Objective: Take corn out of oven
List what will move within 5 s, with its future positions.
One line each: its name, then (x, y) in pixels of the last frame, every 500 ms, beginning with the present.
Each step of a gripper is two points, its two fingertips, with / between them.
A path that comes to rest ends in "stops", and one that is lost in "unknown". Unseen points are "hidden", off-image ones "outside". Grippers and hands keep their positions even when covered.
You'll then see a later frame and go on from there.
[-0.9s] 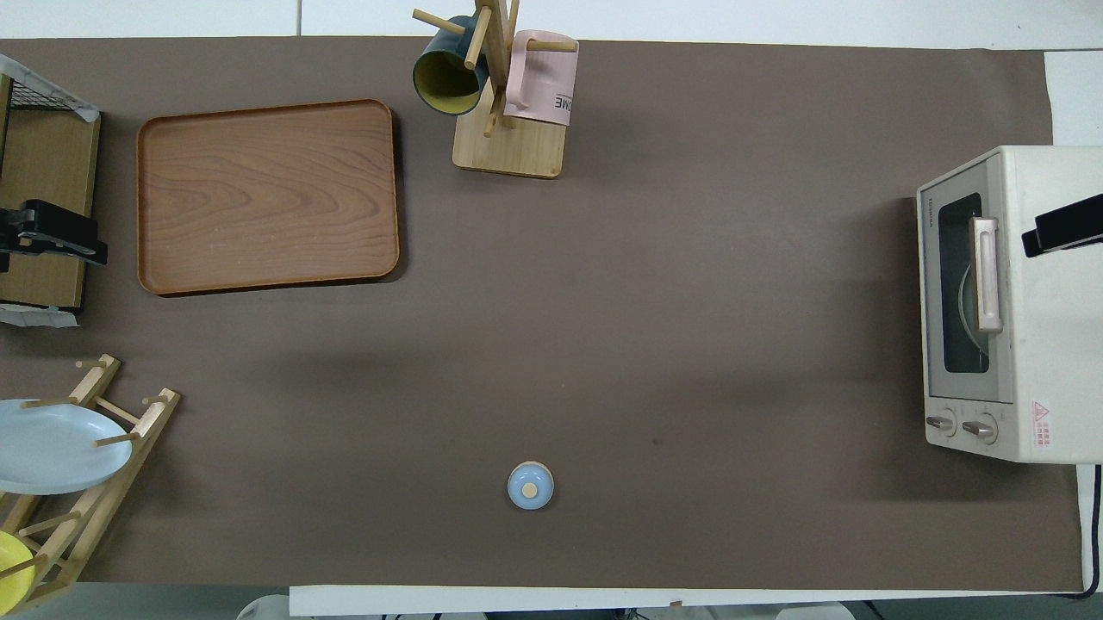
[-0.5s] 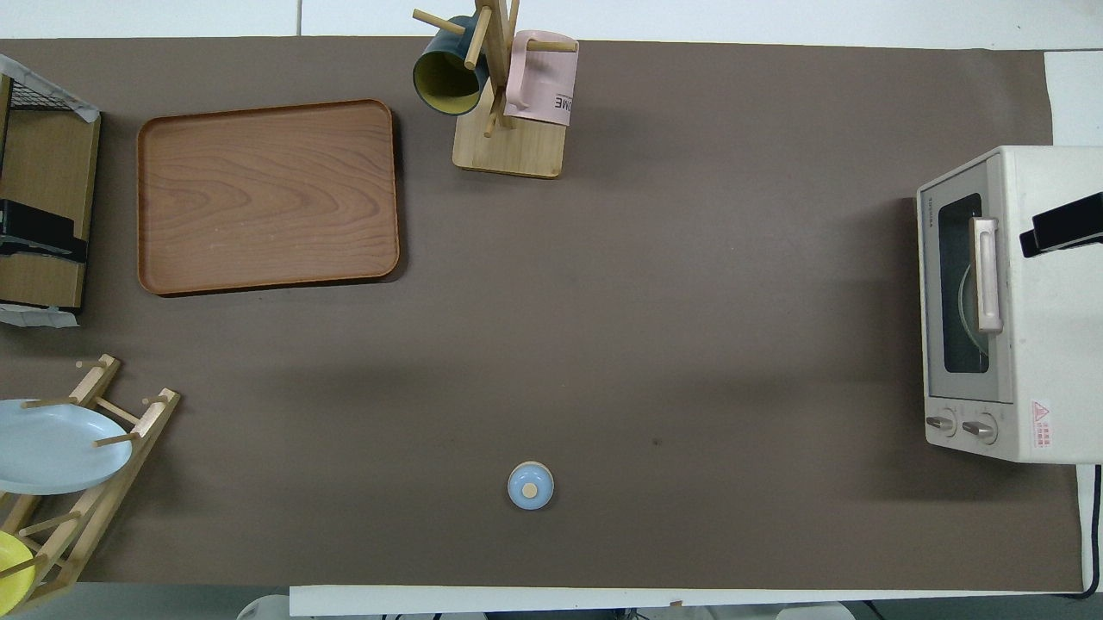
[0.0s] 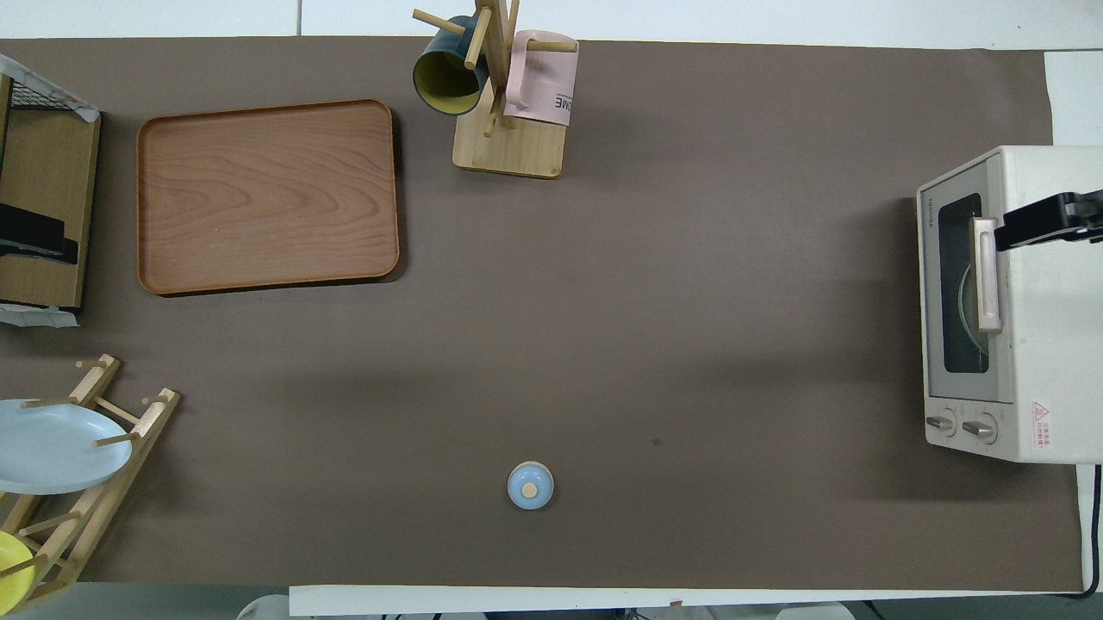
oven door with glass window: (965, 281) (965, 281) (927, 283) (870, 293) stops
pale green plate: (1010, 307) (1010, 307) (1010, 307) (999, 307) (946, 308) hidden hidden (576, 308) (556, 307) stops
yellow corn cob: hidden hidden hidden (986, 317) hidden hidden hidden (598, 301) (550, 311) (538, 313) (538, 313)
robot's left gripper: (62, 252)/outside (61, 252)/outside (61, 252)/outside (61, 252)/outside (61, 252)/outside (61, 252)/outside (61, 252)/outside (61, 252)/outside (93, 268)/outside (374, 260)/(307, 292) (538, 292)/(482, 319)
robot's right gripper: (1072, 249)/(989, 255) (994, 289)/(981, 290) (926, 281)/(926, 282) (833, 237)/(815, 238) (899, 273)/(852, 271) (872, 298)/(845, 297) (819, 293)/(816, 293) (547, 291)/(546, 291) (519, 274)/(483, 264) (730, 236)/(717, 235) (778, 278)/(778, 278)

